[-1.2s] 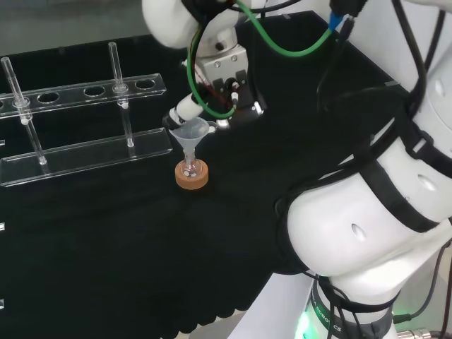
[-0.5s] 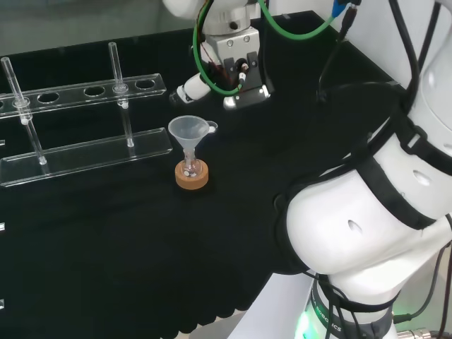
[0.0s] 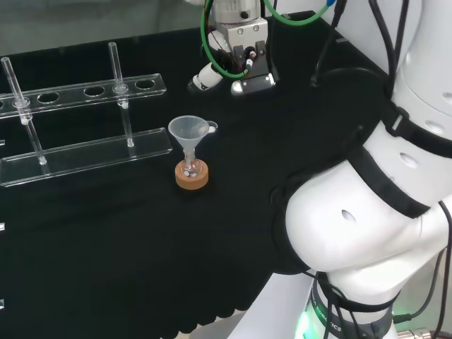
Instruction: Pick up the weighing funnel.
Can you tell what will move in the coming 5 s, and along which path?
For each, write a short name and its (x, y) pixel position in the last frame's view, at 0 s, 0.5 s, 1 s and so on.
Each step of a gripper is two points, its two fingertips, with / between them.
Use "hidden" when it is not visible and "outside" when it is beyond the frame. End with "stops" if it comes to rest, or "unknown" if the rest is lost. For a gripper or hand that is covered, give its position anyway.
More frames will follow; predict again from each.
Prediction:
robot gripper: (189, 85)/(197, 90) (201, 78)/(209, 84) (202, 89)/(210, 95) (201, 104)/(210, 109) (202, 118)/(211, 123) (203, 122)/(211, 128) (203, 127)/(212, 133) (203, 129)/(211, 135) (202, 132)/(211, 137) stops

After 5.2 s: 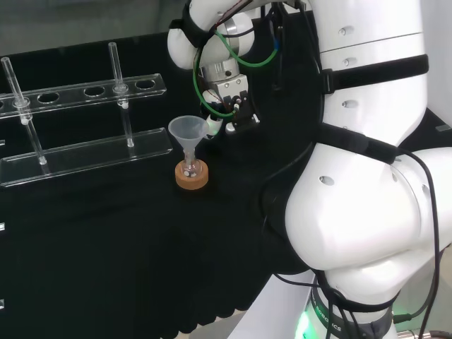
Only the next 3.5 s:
clear glass weighing funnel: (204, 128) (204, 128) (204, 128) (204, 128) (204, 128) (202, 128) (200, 123) (199, 116)
robot gripper: (203, 133)/(211, 138) (203, 134)/(212, 139) (203, 135)/(212, 140) (203, 135)/(211, 140) (201, 136)/(210, 141) (200, 136)/(208, 141) (200, 130)/(209, 135) (202, 121)/(210, 126)

